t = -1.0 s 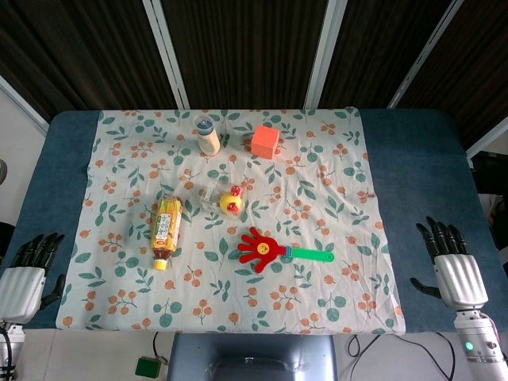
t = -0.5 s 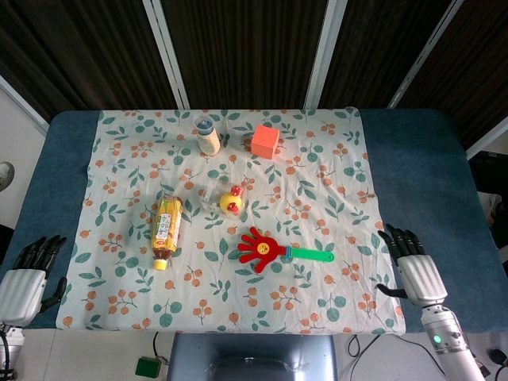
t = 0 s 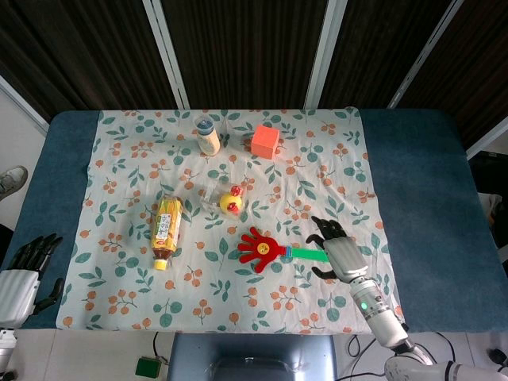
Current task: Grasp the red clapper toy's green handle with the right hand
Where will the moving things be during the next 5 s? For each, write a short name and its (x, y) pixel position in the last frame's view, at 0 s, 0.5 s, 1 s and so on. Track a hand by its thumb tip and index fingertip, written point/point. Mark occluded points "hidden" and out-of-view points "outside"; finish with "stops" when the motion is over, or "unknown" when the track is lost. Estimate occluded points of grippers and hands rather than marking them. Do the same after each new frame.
red hand-shaped clapper toy with green handle: (279, 251) (279, 251) (279, 251) (279, 252) (280, 252) (278, 248) (270, 242) (272, 235) (294, 237) (295, 240) (300, 221)
right robot hand: (312, 268)/(306, 242) (301, 262)/(297, 243) (298, 260)/(296, 245) (297, 261)/(295, 248) (297, 261)/(296, 248) (295, 256)/(295, 244) (288, 253)/(289, 241) (290, 251)/(292, 238) (313, 251)/(314, 237) (315, 250)/(315, 238) (318, 239)/(319, 224)

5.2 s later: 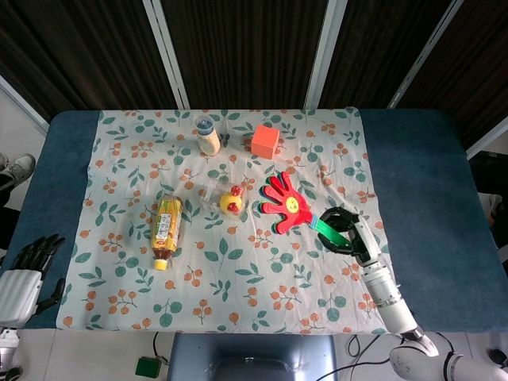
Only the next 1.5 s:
red hand-shaped clapper toy with green handle: (302, 214) (288, 241) (294, 240) (298, 237)
right robot hand: (319, 234)/(321, 219) (309, 250)/(309, 237) (314, 248)/(314, 237) (320, 248)/(318, 215)

